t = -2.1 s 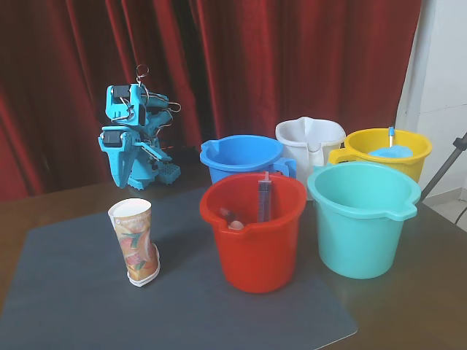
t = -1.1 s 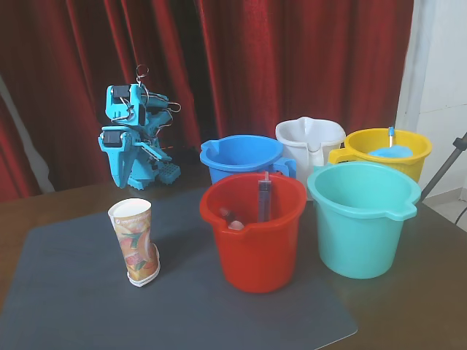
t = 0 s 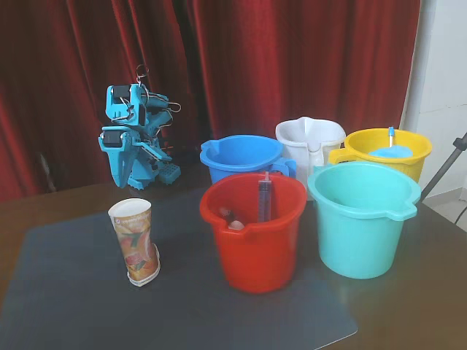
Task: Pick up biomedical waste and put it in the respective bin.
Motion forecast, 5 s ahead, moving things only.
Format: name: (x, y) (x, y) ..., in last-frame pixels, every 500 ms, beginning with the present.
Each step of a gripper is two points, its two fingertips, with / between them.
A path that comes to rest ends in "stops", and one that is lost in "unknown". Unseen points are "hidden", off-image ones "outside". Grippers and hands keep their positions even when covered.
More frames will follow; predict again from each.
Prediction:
gripper: (123, 189)/(123, 189) (112, 187)/(112, 187) (111, 148)/(111, 148) (117, 154)/(116, 154) (163, 168)/(92, 180) (130, 189)/(51, 209) (144, 186)/(68, 205) (171, 179)/(103, 199) (172, 191)/(106, 214) (154, 195)/(85, 219) (157, 216)/(91, 244)

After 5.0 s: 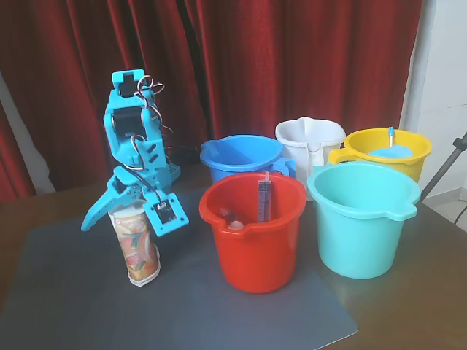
patterned paper cup: (136, 242) (136, 242) (134, 244) (128, 235) (136, 172) (245, 87) (323, 98) (341, 100) (359, 101) (363, 112) (348, 134)
gripper: (157, 216)/(91, 244) (156, 216)/(92, 238) (144, 226)/(118, 234) (132, 222)/(114, 227) (139, 141)/(122, 144) (247, 76)/(234, 85) (318, 91)/(308, 101) (348, 98)/(340, 108) (352, 94)/(344, 104) (342, 108)/(334, 117) (334, 117)/(324, 127)

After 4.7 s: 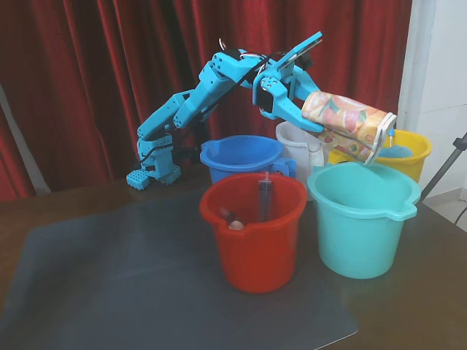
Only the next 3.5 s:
patterned paper cup: (350, 126) (347, 139) (354, 192) (358, 225) stops
gripper: (334, 117)/(325, 126) (334, 117)/(314, 136) (321, 132)/(302, 147) outside (133, 1)/outside (126, 125)/(125, 123) (138, 189)/(137, 189) (117, 192)/(115, 192)

